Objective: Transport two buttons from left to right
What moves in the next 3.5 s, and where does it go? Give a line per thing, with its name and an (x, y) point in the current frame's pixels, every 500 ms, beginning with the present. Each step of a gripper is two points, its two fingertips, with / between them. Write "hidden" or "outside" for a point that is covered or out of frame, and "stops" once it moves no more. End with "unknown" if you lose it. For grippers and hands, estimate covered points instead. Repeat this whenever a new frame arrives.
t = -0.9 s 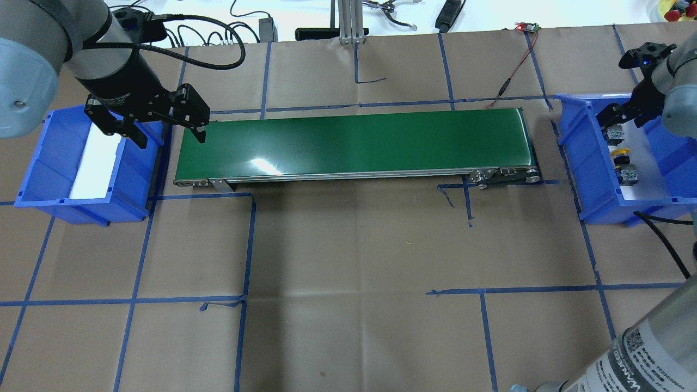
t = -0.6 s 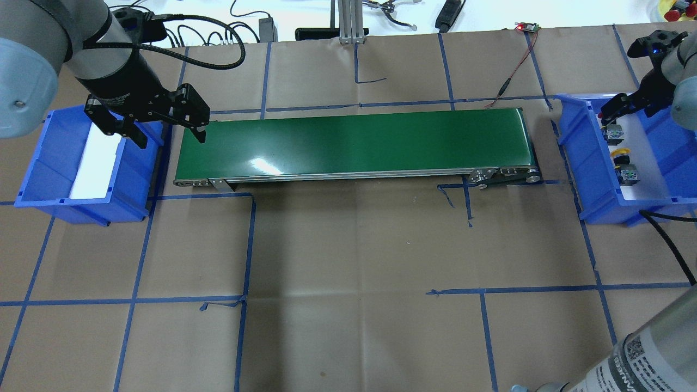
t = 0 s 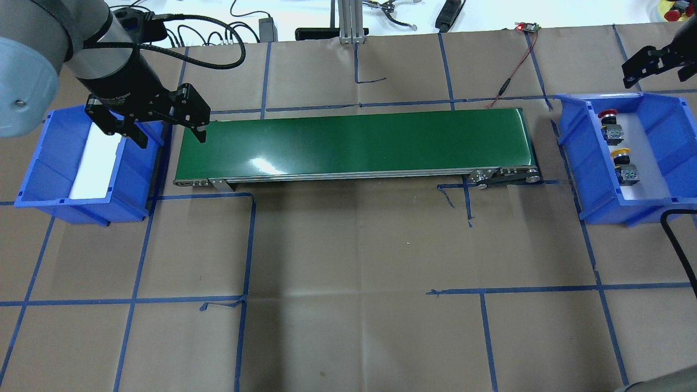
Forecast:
robot's right gripper: (631, 82)/(682, 76) (583, 99)/(641, 102) (526, 133)/(587, 136) (492, 146)/(553, 148) stops

